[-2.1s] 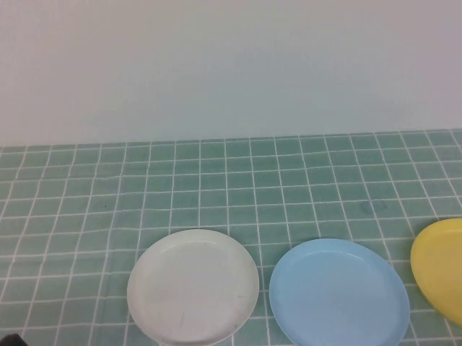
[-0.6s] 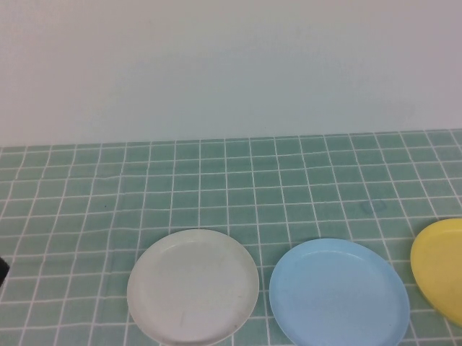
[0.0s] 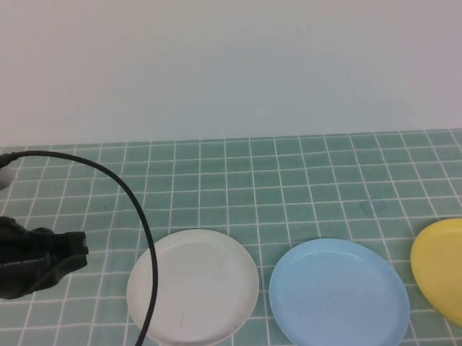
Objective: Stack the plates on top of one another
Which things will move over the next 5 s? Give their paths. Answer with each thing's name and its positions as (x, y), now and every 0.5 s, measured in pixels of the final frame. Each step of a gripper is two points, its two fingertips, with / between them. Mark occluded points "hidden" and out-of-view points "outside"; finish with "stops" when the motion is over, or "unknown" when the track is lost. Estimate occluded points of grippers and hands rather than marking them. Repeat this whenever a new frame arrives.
white plate: (193, 288) (193, 288) (193, 288) (193, 288) (193, 288) (193, 288) (200, 278) (224, 227) (280, 234) (357, 280) (353, 297)
robot's left gripper: (73, 265)/(73, 265) (88, 250)/(92, 249) (100, 279)/(114, 276) (103, 306)/(117, 303) (100, 321)/(115, 318) (124, 311)/(137, 307) (132, 308)/(133, 308) (136, 244)/(136, 244) (238, 267)/(239, 267) (285, 299)/(285, 299) (282, 307)/(290, 306)

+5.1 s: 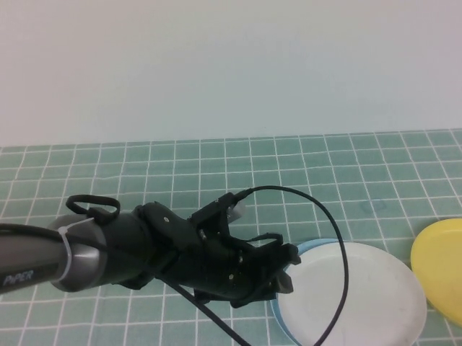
white plate: (352, 300) (340, 295) stops
robot's left gripper: (276, 306)/(289, 304) (297, 254)/(301, 253) (363, 161)/(363, 161) (380, 82)/(380, 82) (266, 90)/(266, 90) (160, 29)/(160, 29) (6, 154)/(6, 154) (21, 283)/(21, 283) outside outside outside

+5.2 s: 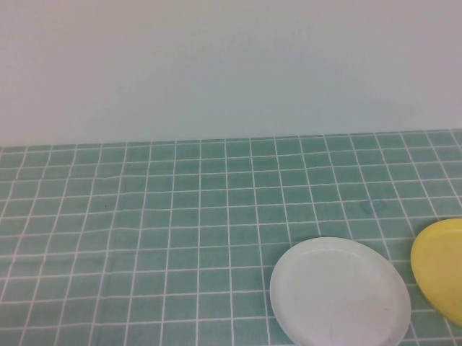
yellow plate: (461, 275) (461, 275) (461, 275) (461, 275) (461, 275) (461, 275) (461, 275) (446, 265) (405, 241) (370, 228) (355, 260)
robot's right gripper: outside outside outside outside outside outside outside outside outside (426, 237)/(427, 237) (419, 267)/(420, 267)

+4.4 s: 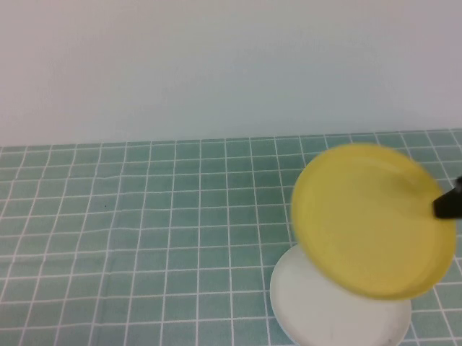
yellow plate: (373, 221) (358, 253) (344, 285) (342, 291) stops
robot's right gripper: (436, 213)/(437, 213) (422, 263)/(424, 263) (398, 275)/(399, 275) (396, 276)/(409, 272) (440, 184)/(442, 183) outside outside outside outside outside outside

